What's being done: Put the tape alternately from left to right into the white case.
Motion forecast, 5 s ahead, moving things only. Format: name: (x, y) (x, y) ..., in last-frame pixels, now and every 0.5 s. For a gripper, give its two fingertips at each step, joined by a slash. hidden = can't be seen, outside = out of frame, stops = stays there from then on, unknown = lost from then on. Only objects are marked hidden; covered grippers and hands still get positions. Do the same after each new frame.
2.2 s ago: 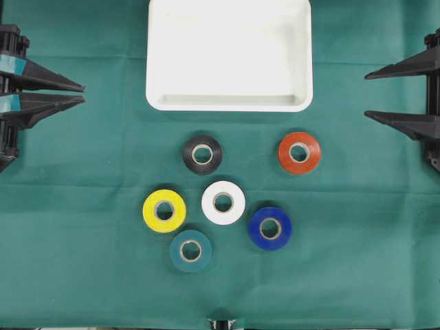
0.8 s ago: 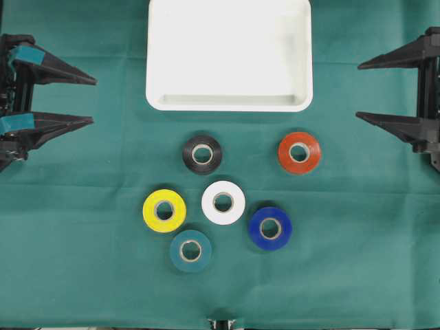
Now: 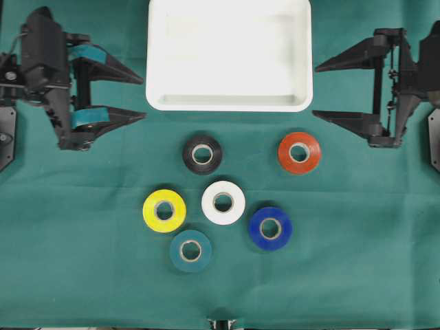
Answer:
robot's left gripper: (141, 78)/(143, 118) (156, 77)/(161, 115) (158, 76)/(164, 113) (158, 75)/(164, 111) (158, 75)/(164, 111) (158, 74)/(164, 111) (157, 74)/(163, 111) (157, 75)/(163, 111) (154, 77)/(160, 113) stops
robot's right gripper: (317, 116)/(320, 69) (286, 120)/(289, 75) (272, 121)/(277, 78) (272, 121)/(277, 78) (273, 127)/(277, 84) (278, 157)/(278, 114) (281, 176)/(277, 131) (267, 203)/(261, 160) (250, 219)/(245, 177) (239, 234)/(234, 194) (228, 236)/(227, 197)

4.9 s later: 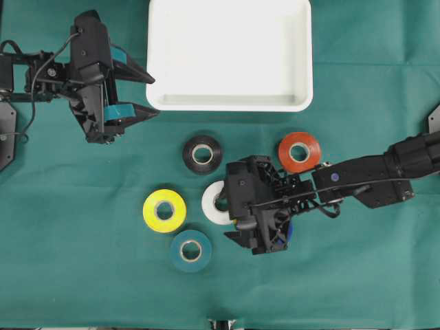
white tape roll: (223, 203) (223, 203) (223, 203) (223, 203) (225, 203) (221, 201) (212, 177) (198, 112) (185, 80) stops
robot's right gripper: (228, 236)/(226, 197) (224, 237)/(225, 199) (223, 236)/(224, 202) (225, 221)/(225, 215) (225, 221)/(225, 215) (225, 220)/(225, 215) (216, 197)/(216, 191) (200, 128)/(200, 123) (178, 97)/(179, 91) (179, 92)/(180, 86) (177, 106)/(184, 71)

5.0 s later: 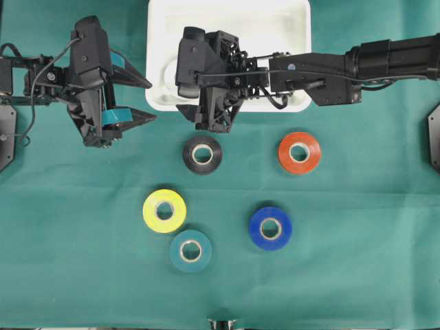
robot's left gripper: (149, 84)/(155, 119) (149, 84)/(155, 119) (149, 84)/(155, 119) (149, 86)/(154, 121) (149, 90)/(154, 126) (151, 124)/(149, 161) (152, 139)/(148, 176) (180, 146)/(177, 182) (194, 145)/(193, 179) (197, 147)/(196, 181) (202, 148)/(200, 182)
robot's right gripper: (177, 106)/(184, 71) (179, 111)/(186, 75) (209, 141)/(211, 103) (243, 153)/(243, 115) (255, 157)/(253, 118) stops

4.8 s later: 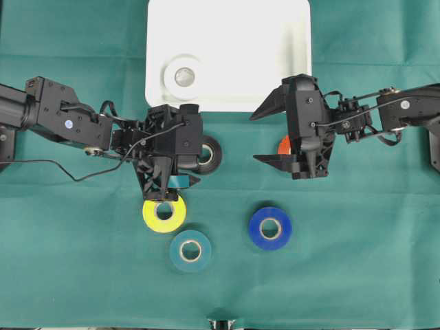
black tape roll: (202, 155) (202, 155) (202, 155) (203, 149) (205, 135) (212, 94) (223, 54) (228, 44) (232, 47) (236, 51) (236, 51)
robot's left gripper: (200, 148)/(199, 182) (206, 148)/(205, 182) (206, 149)/(204, 181) (205, 158)/(204, 169) (212, 150)/(211, 162) (215, 102)/(215, 114) (229, 56)/(230, 68) (233, 46)/(234, 58) (231, 31)/(234, 74) (230, 31)/(233, 73) (210, 59)/(209, 103)

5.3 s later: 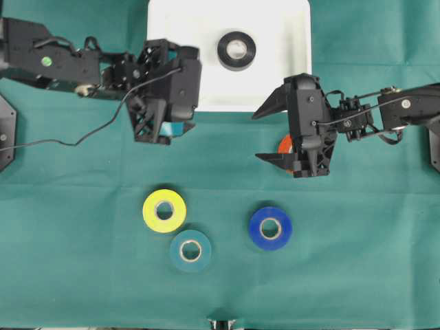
robot's left gripper: (198, 83)/(194, 127) (177, 110)/(173, 154) stops
robot's right gripper: (259, 157)/(258, 119) (259, 157)/(258, 118) (260, 157)/(258, 119) (262, 169)/(259, 131) (272, 206)/(263, 167) (281, 228)/(269, 190) (282, 228)/(270, 191) (272, 229)/(261, 193) (270, 227)/(259, 192) (266, 212)/(265, 208) (266, 211)/(265, 207)

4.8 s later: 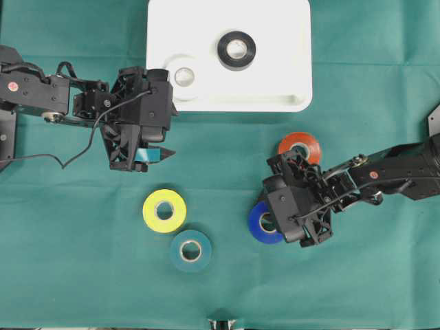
blue tape roll: (269, 222) (269, 219) (272, 215) (272, 168) (276, 119) (280, 85) (283, 76) (272, 75) (266, 73) stops
robot's right gripper: (266, 212)/(264, 208) (266, 208)/(265, 203) (269, 204)/(268, 200) (271, 159)/(271, 154) (277, 104)/(278, 99) (285, 66)/(286, 62) (286, 64)/(287, 60) (285, 71)/(290, 58) (284, 84)/(296, 49) (280, 103)/(289, 65) (279, 141)/(281, 101)

